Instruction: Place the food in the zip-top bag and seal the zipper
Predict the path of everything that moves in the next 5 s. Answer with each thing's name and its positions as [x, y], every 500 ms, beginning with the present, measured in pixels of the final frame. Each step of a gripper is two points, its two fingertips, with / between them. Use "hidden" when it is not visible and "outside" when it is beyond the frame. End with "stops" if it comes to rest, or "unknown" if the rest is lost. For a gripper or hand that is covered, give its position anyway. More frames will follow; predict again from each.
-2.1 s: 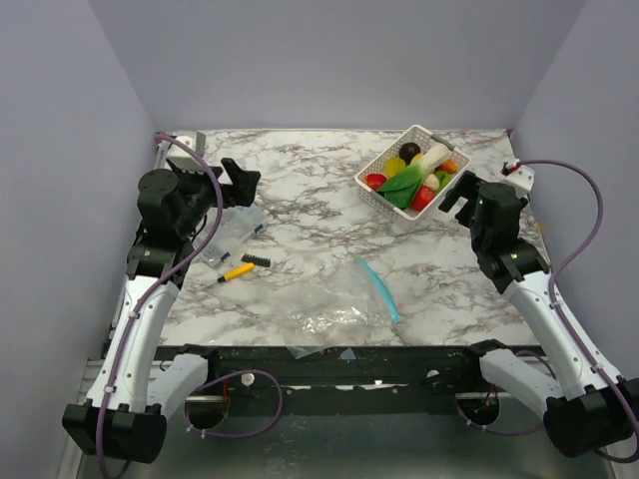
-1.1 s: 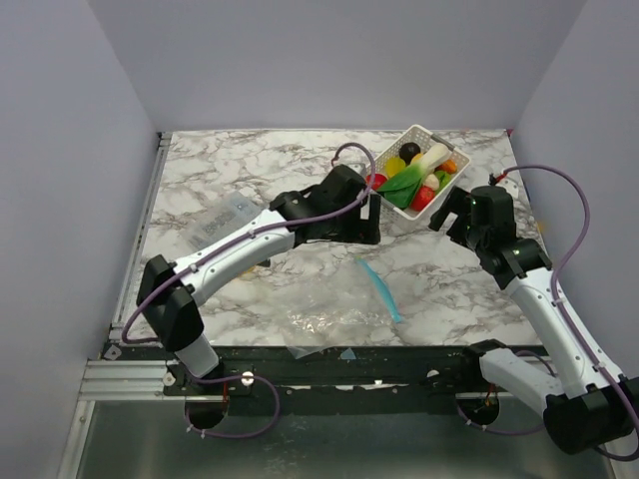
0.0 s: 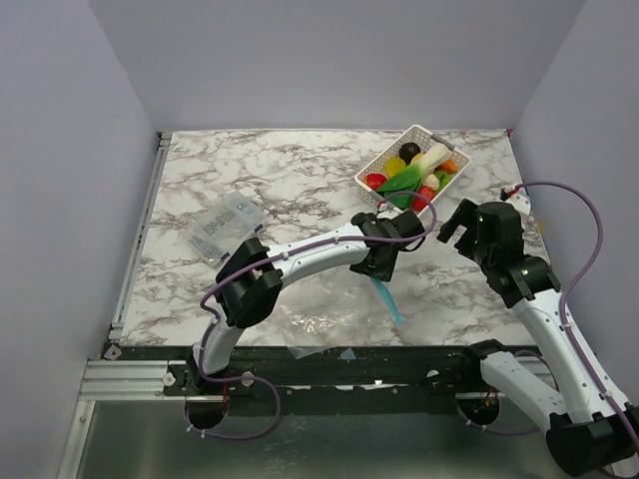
clear zip-top bag with blue zipper: [334, 308] [332, 306] [320, 293] [315, 285] [314, 283] [313, 281] [301, 270] [294, 259] stops
robot's left gripper: [362, 272]/[378, 277] [365, 277]/[368, 278] [358, 262]/[359, 262] [351, 248]/[352, 249] [350, 245]/[351, 245] [342, 243]/[350, 247] [331, 233]/[332, 234] [324, 229]/[325, 230] stops
robot's right gripper: [446, 226]/[479, 244] [445, 227]/[478, 244] [417, 232]/[448, 244] [372, 245]/[390, 255] [366, 256]/[366, 256] [361, 251]/[361, 251] [353, 227]/[362, 229] [389, 173]/[411, 180] [410, 175]/[435, 194] [403, 167]/[428, 186] [403, 165]/[425, 183]

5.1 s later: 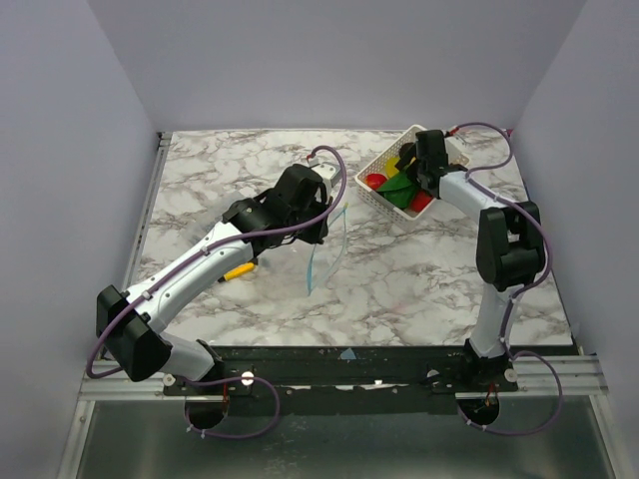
clear zip-top bag with blue zipper: [298, 256] [298, 256] [300, 258] [303, 266] [308, 272] [322, 268] [338, 256] [341, 252] [333, 274] [343, 261] [343, 252]
green and white bok choy: [413, 178] [417, 167] [407, 192] [388, 246] [378, 277] [373, 279] [368, 264] [363, 266] [363, 290] [360, 285] [349, 278]
robot's left gripper: [326, 231]/[327, 231] [326, 231]/[327, 231] [327, 232]/[328, 233] [332, 235]/[332, 236] [334, 237]/[335, 237] [349, 238]/[349, 238] [361, 249]/[362, 249] [363, 244]/[364, 244] [361, 254]/[361, 254] [364, 257]/[364, 257] [365, 258]/[366, 258]
robot's right gripper: [403, 166]/[423, 183] [413, 167]/[418, 170] [404, 181]/[411, 182] [377, 234]/[381, 235] [365, 279]/[369, 281] [362, 279]/[367, 281] [356, 257]/[362, 260] [355, 244]/[368, 251] [359, 270]/[377, 273] [356, 292]/[374, 289] [345, 288]/[361, 286]

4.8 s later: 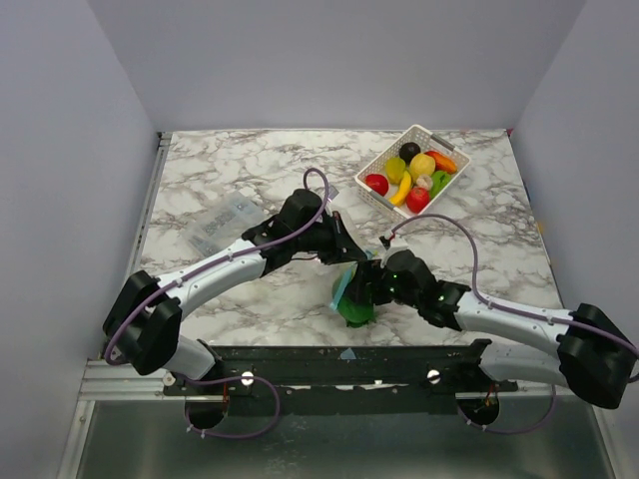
clear zip-top bag with blue zipper: [344, 255] [344, 248] [345, 241] [351, 226] [353, 233] [348, 278] [349, 284] [345, 276] [335, 251] [331, 242] [320, 262]
green and white bok choy: [352, 280] [349, 273] [348, 264] [360, 242] [357, 239] [348, 290] [346, 301] [342, 295] [336, 264] [334, 259] [321, 280]
robot's left gripper: [366, 257]/[366, 257] [359, 257]/[360, 257] [352, 249]/[353, 249] [352, 258]/[353, 257] [363, 253]/[363, 253] [354, 249]/[354, 248] [351, 249]/[352, 248] [346, 250]/[347, 250] [325, 225]/[326, 224] [317, 215]/[317, 215] [311, 236]/[312, 236]
robot's right gripper: [343, 290]/[367, 286] [355, 280]/[356, 280] [349, 269]/[351, 268] [359, 248]/[361, 248] [348, 240]/[359, 241] [352, 259]/[380, 259] [365, 242]/[398, 240] [368, 260]/[383, 257] [345, 222]/[345, 222] [331, 206]/[331, 206] [326, 233]/[326, 233]

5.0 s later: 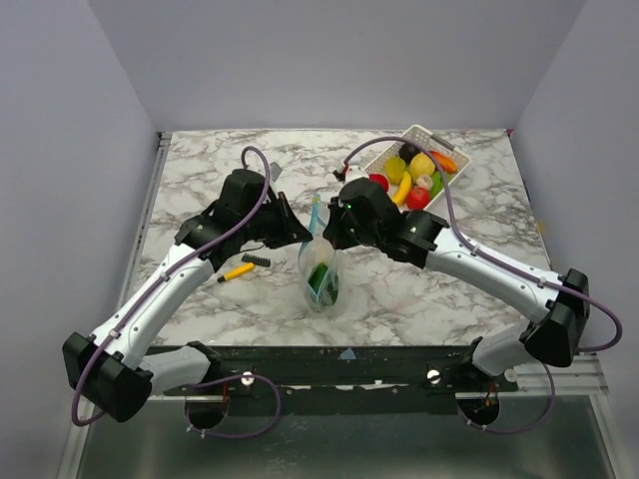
clear zip-top bag with blue zipper: [319, 262] [322, 247] [319, 245] [312, 236] [310, 245] [310, 247] [311, 249] [312, 251] stops
green and white bok choy: [321, 280] [327, 260] [322, 263] [312, 252] [308, 264] [308, 268] [310, 270] [311, 272] stops
robot's left gripper: [311, 235]/[312, 235] [286, 221]/[310, 224] [304, 230]/[305, 230] [297, 205]/[298, 205] [302, 216]/[302, 216] [302, 221]/[303, 221] [303, 222]/[304, 222] [307, 225]/[308, 225] [310, 226]/[311, 226] stops
robot's right gripper: [326, 232]/[326, 232] [319, 213]/[319, 213] [321, 212]/[321, 212] [324, 207]/[324, 207] [318, 215]/[329, 213] [346, 176]/[372, 176] [413, 155]/[438, 163] [409, 157]/[437, 163] [414, 160]/[442, 164] [411, 167]/[431, 170] [414, 160]/[436, 163]

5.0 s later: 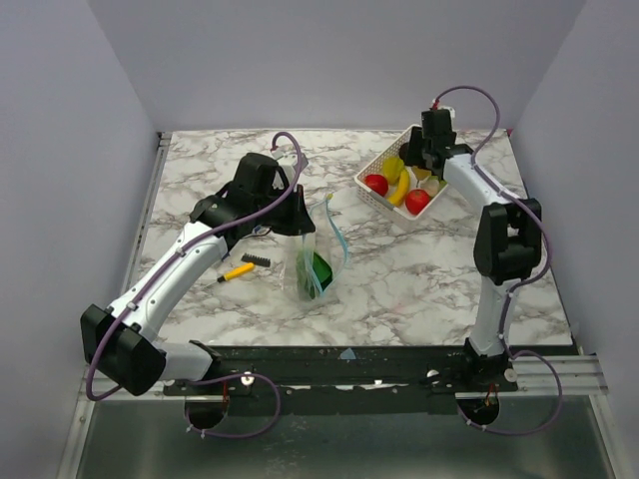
green and white bok choy: [315, 273] [315, 273] [315, 273] [315, 273] [319, 273] [322, 272] [326, 268] [330, 268] [328, 273] [323, 277] [323, 277]
round yellow fruit: [422, 167] [411, 188] [350, 222] [335, 223] [338, 229] [330, 239] [326, 231] [321, 237] [316, 236] stops
robot's right gripper: [414, 161]/[436, 163] [400, 183]/[421, 187] [347, 226]/[358, 215] [320, 236]/[333, 225] [330, 229]/[349, 224] [319, 245]/[336, 235] [318, 228]/[338, 224] [319, 221]/[345, 218] [330, 217]/[355, 213] [364, 191]/[390, 189] [405, 169]/[429, 174]

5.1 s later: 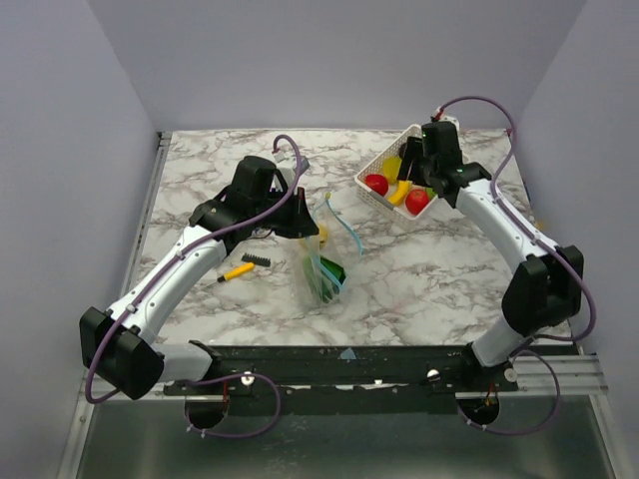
red tomato: [417, 201] [417, 201] [417, 201] [416, 202] [393, 222] [360, 259] [378, 291] [419, 312] [431, 316] [425, 308] [421, 301]
robot's right gripper: [403, 172]/[427, 176] [403, 187]/[427, 187] [407, 197]/[430, 195] [410, 196]/[428, 194] [407, 169]/[425, 169] [375, 191]/[376, 191] [373, 217]/[377, 217] [378, 287]/[414, 288] [412, 310]/[448, 317] [411, 311]/[444, 318] [408, 298]/[434, 303]

